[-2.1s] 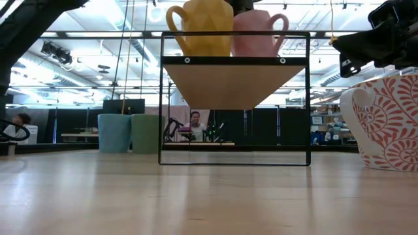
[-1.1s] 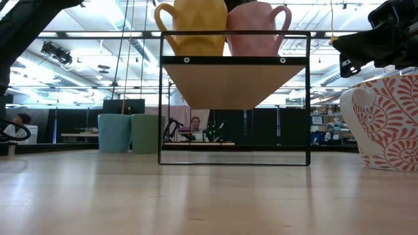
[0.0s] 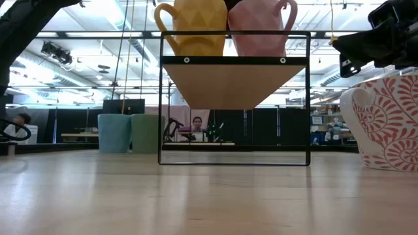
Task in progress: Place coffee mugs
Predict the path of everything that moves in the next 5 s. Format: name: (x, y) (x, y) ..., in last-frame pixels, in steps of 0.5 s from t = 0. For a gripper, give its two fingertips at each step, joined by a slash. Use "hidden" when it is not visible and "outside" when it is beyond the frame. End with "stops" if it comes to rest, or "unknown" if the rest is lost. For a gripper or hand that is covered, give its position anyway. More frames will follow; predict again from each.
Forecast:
robot's left gripper: (244, 44)/(247, 41) (242, 45)/(249, 37) (244, 44)/(253, 33) outside outside outside outside (130, 51)/(125, 42) (127, 66)/(122, 58) stops
robot's right gripper: (338, 42)/(333, 45) (338, 42)/(333, 45) (338, 42)/(333, 45) (338, 42)/(334, 45) (338, 42)/(334, 45) (338, 32)/(334, 37) (339, 15)/(334, 20) (332, 1)/(329, 8) outside/(332, 6) (356, 40)/(354, 44) (363, 67)/(359, 70)

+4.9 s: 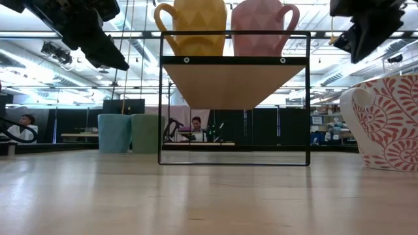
robot's right gripper: (360, 61)/(356, 64) (373, 82)/(368, 84) (373, 95)/(365, 98) (381, 96)/(368, 101) (377, 90)/(365, 94) (398, 89)/(381, 94) (399, 100)/(382, 105) (398, 110)/(396, 111) (389, 108)/(387, 108) (382, 99)/(381, 100) (354, 99)/(353, 100)

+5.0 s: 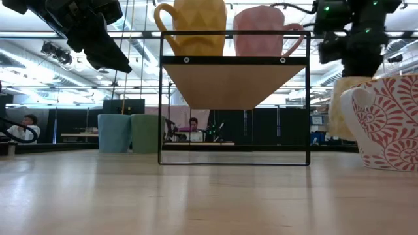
yellow and white patterned mug: (354, 109) (343, 129) (339, 131) (338, 132) (338, 132) (338, 132) (338, 132) (337, 132) (336, 132) (329, 128) (312, 110)
robot's right gripper: (354, 99)/(353, 100) (349, 116)/(351, 116) (344, 118)/(348, 119) (342, 117)/(350, 118) (355, 94)/(360, 97) (363, 102)/(367, 105) (360, 109)/(363, 111) (357, 116)/(360, 117) (359, 123)/(361, 124) (353, 123)/(354, 123) (321, 95)/(323, 96)

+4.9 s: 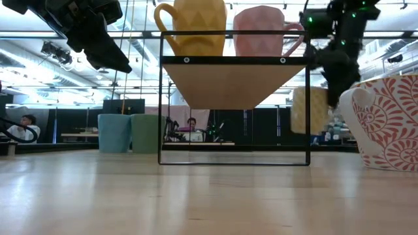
robot's right gripper: (329, 104)/(331, 105) (289, 67)/(291, 69) (264, 65)/(266, 67) (257, 73)/(259, 75) (261, 70)/(263, 71) (260, 71)/(262, 73) stops

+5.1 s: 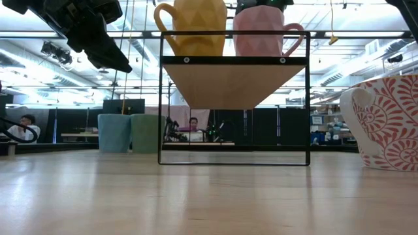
robot's left gripper: (130, 69)/(127, 62) (130, 69)/(127, 62) (130, 69)/(127, 62) (130, 69)/(127, 62) (131, 69)/(127, 62) (145, 54)/(144, 45) (138, 55)/(141, 51) (112, 84)/(118, 82) (110, 108)/(117, 107) (107, 114)/(114, 113) (105, 114)/(112, 114)
robot's right gripper: (256, 72)/(258, 74) (253, 71)/(256, 73) (248, 70)/(252, 73) (250, 71)/(255, 74) (258, 49)/(262, 53) (279, 25)/(283, 31) (292, 43)/(295, 49) (294, 52)/(297, 56) stops

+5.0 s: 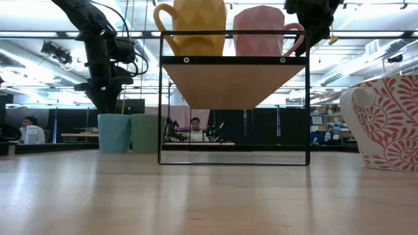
light blue mug: (116, 133) (116, 133) (113, 133) (101, 129) (82, 114) (69, 106) (56, 98) (40, 111) (30, 122) (33, 123) (38, 123)
robot's left gripper: (105, 114)/(112, 114) (103, 123)/(110, 122) (104, 124)/(106, 124) (90, 120)/(91, 120) (78, 101)/(79, 101) (80, 93)/(78, 92) (91, 83)/(87, 83) (76, 96)/(71, 96) (79, 106)/(69, 105) (88, 107)/(65, 105) (106, 88)/(83, 84)

